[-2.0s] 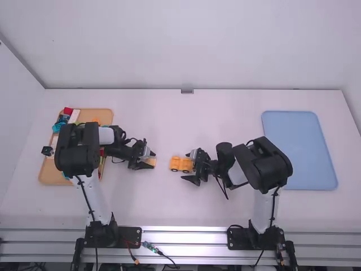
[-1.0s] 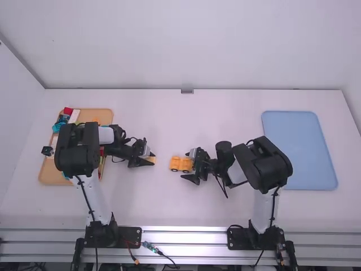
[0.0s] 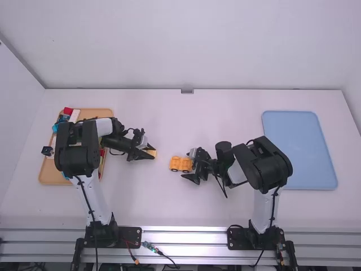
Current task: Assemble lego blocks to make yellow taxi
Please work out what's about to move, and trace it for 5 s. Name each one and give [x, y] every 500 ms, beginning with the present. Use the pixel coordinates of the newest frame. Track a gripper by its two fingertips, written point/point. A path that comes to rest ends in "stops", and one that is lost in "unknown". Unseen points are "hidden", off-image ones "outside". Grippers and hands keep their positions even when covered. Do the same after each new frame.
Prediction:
yellow sloped lego brick: [151, 153] [166, 152] [167, 156] [167, 156] [170, 160] [173, 161] stops
robot's left gripper: [156, 152]/[155, 157] [169, 148]/[168, 154] [172, 154]/[171, 160] [171, 153]/[171, 159] [174, 157]/[173, 163] [176, 158]/[176, 164] [176, 159]/[176, 166] [177, 158]/[177, 164] [178, 159]/[178, 165] [178, 160]/[177, 166] [177, 158]/[176, 174]
robot's right gripper: [182, 174]/[187, 154] [182, 174]/[186, 154] [180, 174]/[184, 153] [177, 173]/[179, 157] [177, 171]/[180, 159] [177, 173]/[178, 160] stops

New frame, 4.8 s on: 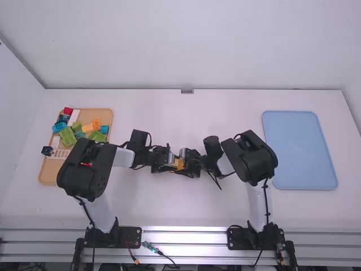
robot's left gripper: [178, 159]/[177, 168] [177, 152]/[176, 173] [177, 158]/[177, 158] [176, 160]/[176, 160] [176, 161]/[176, 161] [175, 162]/[175, 162] [177, 162]/[177, 162] [164, 151]/[164, 151] [143, 117]/[155, 132] [113, 101]/[133, 107] [85, 105]/[110, 107]
robot's right gripper: [176, 171]/[177, 159] [176, 171]/[177, 159] [176, 171]/[177, 159] [176, 171]/[177, 159] [176, 171]/[177, 159] [176, 171]/[177, 159] [176, 170]/[177, 158] [177, 169]/[178, 158] [177, 173]/[179, 154] [184, 177]/[188, 157] [199, 161]/[210, 141]

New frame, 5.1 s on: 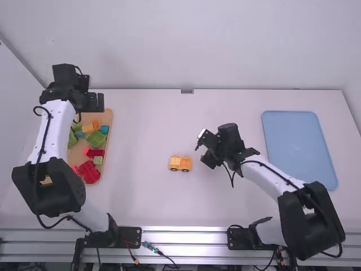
robot's left gripper: [77, 104]/[103, 105] [60, 97]/[85, 98] [67, 103]/[87, 110] [77, 113]/[90, 127] [78, 114]/[90, 129] [84, 119]/[92, 134] [84, 117]/[91, 132] [84, 118]/[89, 134] [85, 114]/[91, 131] [87, 120]/[93, 134] [89, 123]/[92, 132]
robot's right gripper: [202, 157]/[214, 138] [206, 149]/[221, 130] [207, 150]/[221, 131] [210, 148]/[225, 130] stops

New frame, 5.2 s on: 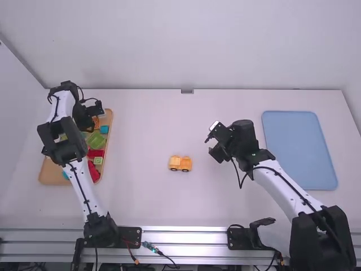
yellow lego brick: [87, 128] [87, 128] [87, 128] [86, 128] [86, 128] [86, 128] [86, 123] [84, 113] [94, 97] [125, 91] [139, 97]
robot's left gripper: [89, 124]/[92, 131] [88, 125]/[91, 131] [87, 124]/[91, 132] [84, 127]/[87, 133] [85, 127]/[88, 133] [86, 128]/[88, 132] [86, 127]/[88, 131] [82, 116]/[85, 120] [87, 96]/[91, 99] [118, 86]/[122, 90] [136, 95]/[140, 99]
robot's right gripper: [210, 147]/[225, 129] [210, 147]/[225, 129] [210, 148]/[225, 129] [210, 148]/[225, 129] [210, 148]/[225, 129] [210, 148]/[225, 129] [210, 147]/[225, 129] [210, 147]/[225, 128] [208, 141]/[225, 123] [208, 138]/[225, 121] [208, 137]/[225, 120]

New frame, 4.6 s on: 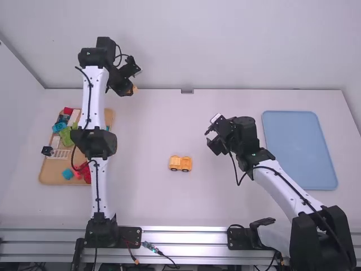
yellow lego brick: [131, 89] [140, 98] [149, 108] [159, 117] [167, 127] [171, 135] [173, 137] stops
robot's left gripper: [124, 88]/[128, 92] [137, 99]/[141, 103] [144, 117]/[147, 121] [156, 118]/[158, 124] [165, 123]/[167, 130] [171, 134]/[172, 141] [172, 135]/[172, 143] [174, 136]/[174, 143] [174, 136]/[174, 142] [174, 139]/[174, 145] [174, 139]/[174, 145]
robot's right gripper: [208, 138]/[225, 121] [208, 138]/[225, 120] [207, 137]/[224, 119] [192, 132]/[207, 111] [188, 141]/[195, 114] [184, 146]/[184, 122] [180, 148]/[179, 128] [177, 148]/[175, 130] [175, 147]/[174, 132] [172, 144]/[172, 134] [170, 143]/[170, 136]

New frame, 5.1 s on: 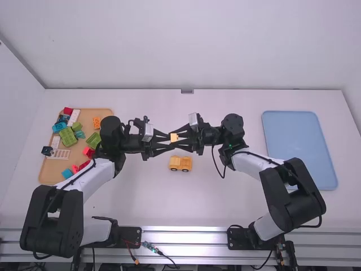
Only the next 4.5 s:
yellow lego brick: [174, 138] [179, 135] [189, 129] [204, 134] hidden hidden hidden [212, 166] stops
robot's left gripper: [174, 138]/[174, 145] [174, 130]/[175, 154] [170, 134]/[176, 151] [153, 113]/[166, 131] [144, 113]/[157, 134] stops
robot's right gripper: [170, 143]/[170, 136] [172, 142]/[172, 135] [185, 131]/[185, 124] [196, 129]/[199, 125] [209, 150]/[211, 144] [210, 167]/[211, 161] [209, 172]/[210, 166] [208, 168]/[208, 163] [206, 168]/[207, 161] [208, 176]/[209, 157]

